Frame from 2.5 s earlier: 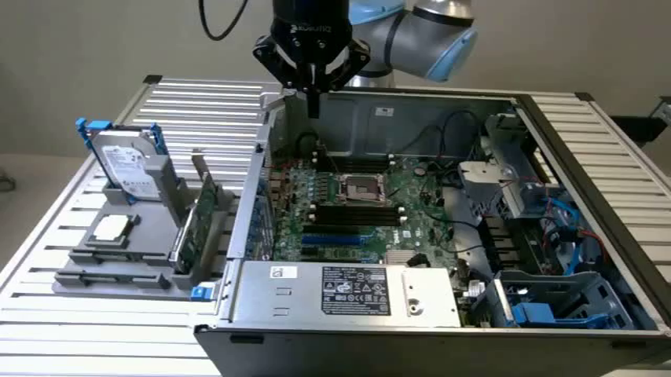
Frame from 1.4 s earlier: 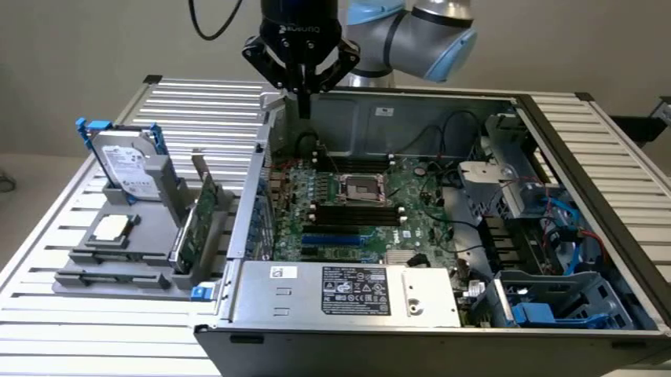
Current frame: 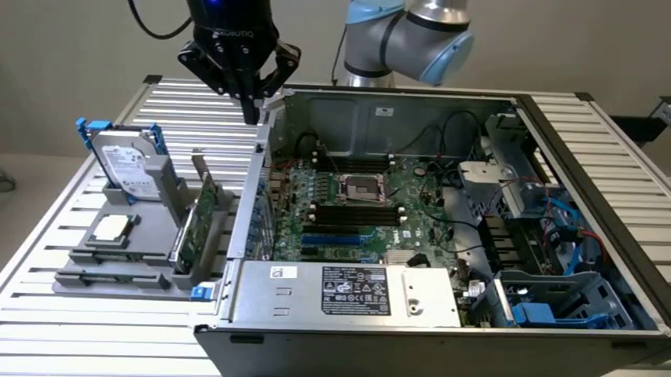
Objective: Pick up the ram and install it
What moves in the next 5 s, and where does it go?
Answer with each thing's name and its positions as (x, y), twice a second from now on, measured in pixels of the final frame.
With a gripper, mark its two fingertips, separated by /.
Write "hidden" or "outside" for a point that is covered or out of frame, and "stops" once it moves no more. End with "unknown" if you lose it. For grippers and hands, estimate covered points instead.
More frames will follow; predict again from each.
gripper: (257, 118)/(256, 118) (237, 121)/(237, 121) (218, 123)/(217, 123) (198, 125)/(197, 125) (177, 129)/(176, 129) (156, 134)/(155, 134) (140, 142)/(139, 142) (133, 151)/(132, 151) (124, 162)/(123, 162) (111, 172)/(111, 172) (93, 179)/(93, 179)

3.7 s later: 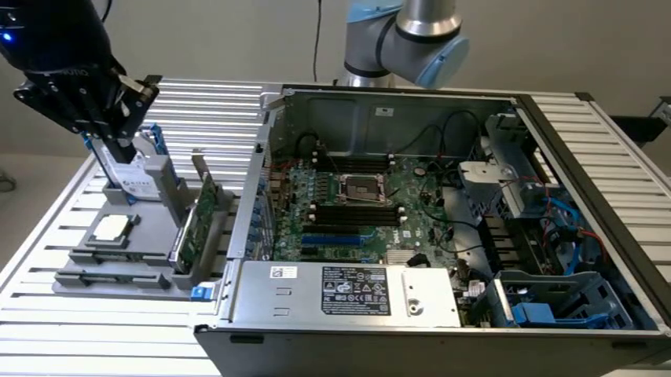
gripper: (129, 155)/(129, 155) (119, 166)/(118, 166) (105, 175)/(104, 175) (85, 181)/(85, 181) (66, 186)/(65, 186) (60, 187)/(60, 187) stops

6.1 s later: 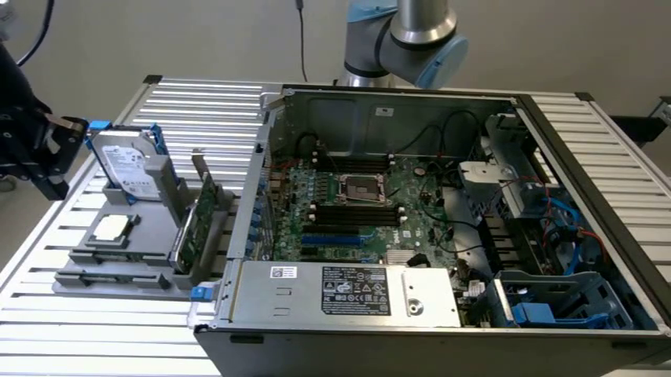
gripper: (59, 193)/(59, 193) (59, 195)/(58, 195) (58, 197)/(58, 197) (59, 199)/(58, 199) (59, 201)/(59, 201) (60, 203)/(59, 203) (60, 205)/(60, 206) (61, 208)/(60, 208) (62, 210)/(61, 210) (63, 212)/(62, 213) (64, 215)/(63, 215)

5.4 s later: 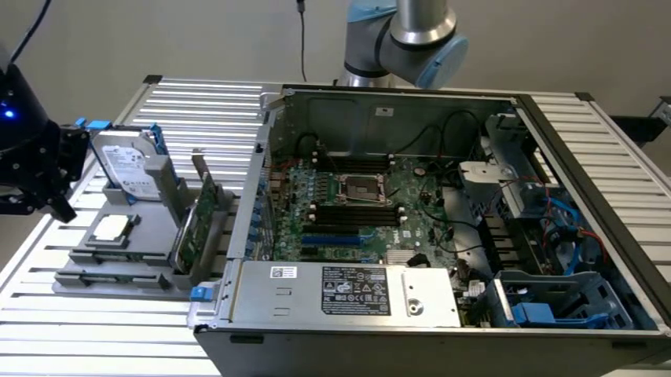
gripper: (64, 217)/(64, 217) (66, 219)/(65, 220) (67, 222)/(67, 222) (69, 223)/(69, 224) (72, 225)/(72, 225) (76, 226)/(76, 226) (78, 223)/(75, 229) (83, 223)/(75, 236) (86, 227)/(78, 241) (90, 231)/(82, 245) (94, 236)/(86, 249)

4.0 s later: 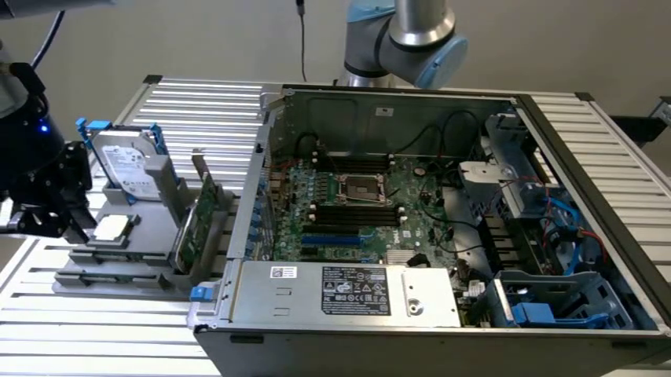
gripper: (86, 227)/(78, 241) (90, 231)/(82, 245) (94, 236)/(86, 249) (100, 240)/(92, 254) (106, 244)/(98, 257) (109, 249)/(101, 263) (110, 256)/(103, 270) (112, 261)/(105, 275) (115, 265)/(108, 278) (116, 268)/(109, 281) (117, 271)/(111, 285)

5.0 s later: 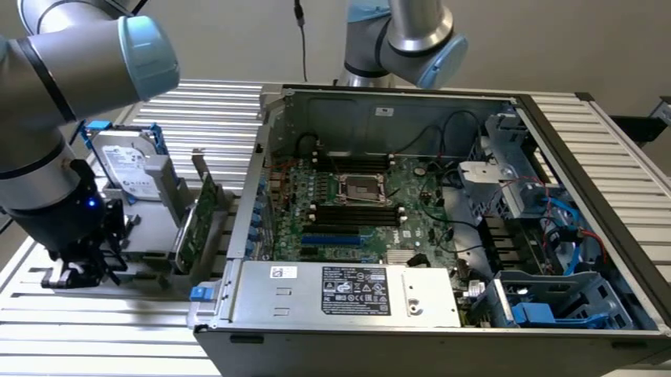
green RAM stick: (111, 279) (111, 279) (111, 279) (111, 279) (111, 279) (111, 279) (111, 279) (111, 279) (110, 276) (105, 270) (100, 261)
gripper: (117, 271)/(111, 285) (118, 272)/(111, 286) (119, 272)/(112, 285) (117, 272)/(111, 285) (117, 272)/(111, 286) (118, 272)/(111, 285) (116, 275)/(113, 282) (115, 277)/(114, 280) (115, 277)/(114, 279) (109, 270)/(108, 272) (102, 261)/(101, 264)

